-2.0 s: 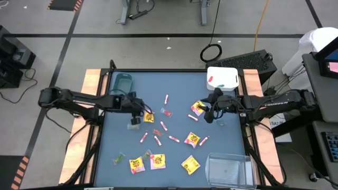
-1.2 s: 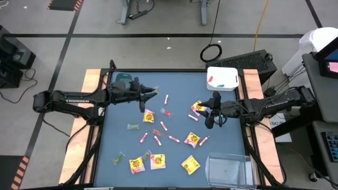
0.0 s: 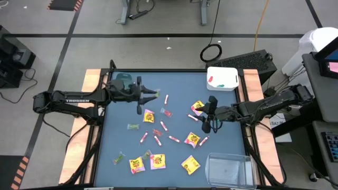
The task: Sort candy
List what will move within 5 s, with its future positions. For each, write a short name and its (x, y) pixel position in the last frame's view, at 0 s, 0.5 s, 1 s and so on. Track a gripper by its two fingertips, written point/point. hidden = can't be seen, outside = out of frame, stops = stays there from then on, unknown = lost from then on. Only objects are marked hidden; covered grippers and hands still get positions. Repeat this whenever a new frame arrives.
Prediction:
green wrapped candy: (157, 93) (157, 92) (157, 93) (161, 105) (164, 114) (165, 118) (165, 119) (165, 119) (169, 118) (179, 105) (185, 94)
robot's left gripper: (157, 93)/(157, 97) (157, 92)/(157, 96) (157, 94)/(158, 98) (160, 104)/(160, 108) (163, 113)/(162, 116) (162, 112)/(161, 116) (158, 111)/(158, 115) (158, 111)/(158, 115) (158, 107)/(158, 111) (158, 106)/(158, 110) (160, 105)/(160, 108)
robot's right gripper: (193, 116)/(195, 110) (194, 116)/(195, 110) (187, 114)/(188, 107) (169, 112)/(171, 101) (161, 117)/(162, 106) (166, 119)/(167, 115) (165, 123)/(166, 115) (165, 121)/(166, 118) (169, 120)/(169, 119) (181, 106)/(181, 104) (185, 93)/(186, 92)

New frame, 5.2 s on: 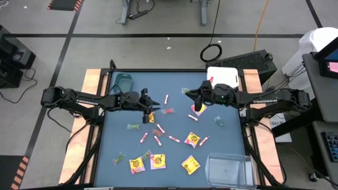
green wrapped candy: (186, 91) (186, 92) (187, 96) (194, 88) hidden hidden hidden hidden hidden (216, 81) (216, 81)
robot's left gripper: (160, 105)/(160, 108) (160, 104)/(160, 108) (161, 104)/(161, 107) (161, 103)/(161, 106) (161, 102)/(162, 105) (161, 101)/(162, 105) (162, 103)/(162, 107) (158, 96)/(160, 101) (163, 106)/(165, 113) (164, 108)/(166, 116) (166, 110)/(168, 115)
robot's right gripper: (185, 93)/(186, 92) (186, 94)/(187, 91) (188, 96)/(188, 94) (195, 88)/(196, 87) (218, 71)/(219, 70) (219, 76)/(220, 75) (217, 78)/(221, 76) (207, 84)/(211, 80) (193, 110)/(195, 103) (187, 120)/(187, 113) (185, 122)/(185, 115)

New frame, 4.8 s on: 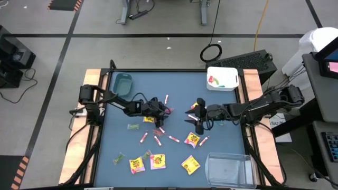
red wrapped candy: (168, 111) (169, 111) (172, 112) (172, 114) (172, 115) (173, 116) (177, 115) (180, 110) (182, 103) stops
robot's left gripper: (166, 109)/(168, 116) (168, 111)/(168, 113) (171, 112)/(171, 113) (171, 114)/(171, 116) (171, 115)/(171, 117) (171, 115)/(171, 117) (170, 112)/(170, 120) (167, 105)/(168, 115) (166, 106)/(167, 116) (166, 108)/(167, 118) (166, 109)/(167, 119)
robot's right gripper: (184, 120)/(185, 114) (185, 122)/(185, 115) (186, 117)/(187, 111) (180, 118)/(181, 110) (174, 120)/(175, 112) (174, 117)/(174, 115) (175, 116)/(175, 115) (180, 110)/(181, 109) (181, 104)/(182, 104) stops

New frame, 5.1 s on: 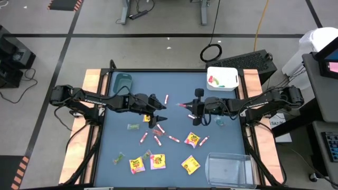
red wrapped candy: (182, 105) (183, 103) (184, 101) hidden hidden hidden (226, 79) stops
green wrapped candy: (133, 127) (133, 127) (133, 127) (133, 127) (133, 127) (133, 127) hidden hidden hidden hidden (162, 118)
robot's left gripper: (166, 108)/(167, 119) (166, 108)/(167, 119) (165, 108)/(166, 118) (164, 107)/(166, 117) (164, 107)/(166, 117) (156, 114)/(158, 124) (137, 122)/(139, 132) (132, 122)/(132, 131) (135, 125)/(135, 126) (149, 122)/(149, 123) (161, 116)/(161, 117)
robot's right gripper: (183, 106)/(183, 104) (183, 106)/(183, 105) (189, 95)/(189, 94) (213, 73)/(214, 72) (223, 75)/(225, 75) (212, 81)/(217, 77) (199, 108)/(201, 102) (194, 117)/(195, 110) (188, 119)/(190, 113) (180, 127)/(180, 120) (169, 125)/(170, 117)

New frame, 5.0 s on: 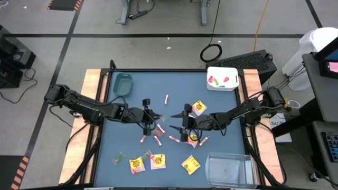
green wrapped candy: (162, 118) (163, 121) (164, 122) (169, 121) (175, 119) (182, 113) (183, 108) stops
robot's left gripper: (161, 116)/(161, 117) (162, 119)/(162, 120) (162, 120)/(162, 120) (163, 117)/(162, 123) (162, 115)/(161, 127) stops
robot's right gripper: (169, 125)/(170, 117) (164, 125)/(165, 116) (163, 124)/(163, 120) (163, 123)/(163, 121) (171, 122)/(171, 119) (185, 113)/(185, 111) (184, 109)/(185, 107) stops

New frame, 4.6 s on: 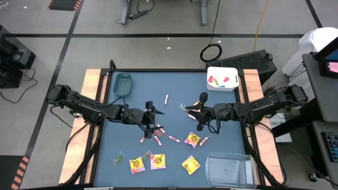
green wrapped candy: (184, 108) (185, 106) (186, 104) (186, 102) hidden hidden hidden (221, 81) stops
robot's left gripper: (164, 114)/(164, 127) (164, 114)/(164, 127) (164, 114)/(164, 127) (164, 114)/(164, 127) (164, 114)/(164, 127) (164, 115)/(164, 127) (150, 124)/(150, 135) (126, 145)/(127, 156) (115, 154)/(119, 164) (117, 155)/(119, 162) (120, 156)/(121, 158)
robot's right gripper: (185, 110)/(185, 108) (185, 110)/(185, 108) (185, 110)/(185, 108) (195, 90)/(196, 89) (219, 75)/(221, 74) (220, 80)/(224, 78) (215, 84)/(221, 80) (207, 100)/(210, 95) (202, 104)/(204, 98) (200, 104)/(203, 98) (200, 111)/(202, 105)

